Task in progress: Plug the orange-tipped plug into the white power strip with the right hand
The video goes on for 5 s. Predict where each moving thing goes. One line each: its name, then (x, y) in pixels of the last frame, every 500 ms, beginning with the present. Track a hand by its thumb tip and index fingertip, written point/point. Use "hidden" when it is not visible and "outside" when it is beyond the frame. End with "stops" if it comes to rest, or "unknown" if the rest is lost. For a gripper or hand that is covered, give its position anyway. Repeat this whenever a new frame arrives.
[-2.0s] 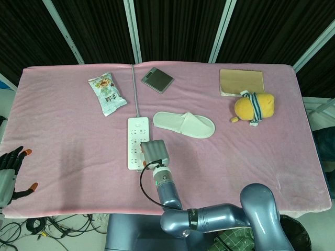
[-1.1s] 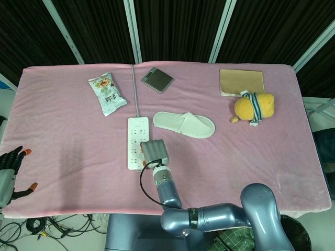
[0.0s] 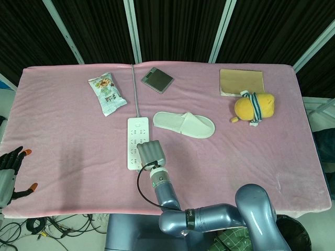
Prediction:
white plug adapter: hidden hidden hidden hidden hidden (142, 159) (145, 159) (146, 159) (148, 158) stops
right hand: (143, 163)/(141, 153) (142, 163)/(140, 153) (142, 163)/(140, 153) (142, 163)/(139, 153) (141, 164)/(138, 154) (140, 164)/(137, 154) (142, 164)/(139, 154) (143, 165)/(141, 155) (146, 162)/(143, 152) (150, 159)/(148, 149) (155, 151)/(154, 147)

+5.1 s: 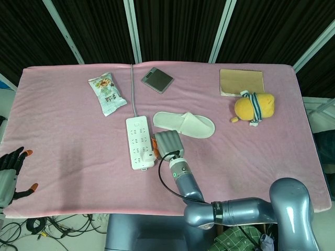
right hand: (155, 150)/(154, 147) (155, 153)/(154, 150) (154, 157)/(153, 154) (150, 158)/(150, 155) (147, 160)/(147, 157) (144, 160)/(144, 158) (142, 161)/(142, 159) (140, 161)/(140, 159) (143, 161)/(143, 158) (144, 159)/(144, 156) (157, 145)/(158, 142)

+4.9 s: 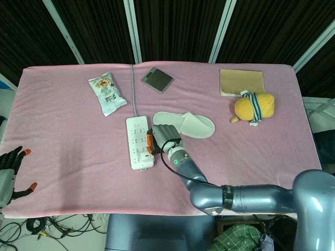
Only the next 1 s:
right hand: (149, 146)/(150, 143) (208, 134)/(209, 132) (280, 169)/(283, 167)

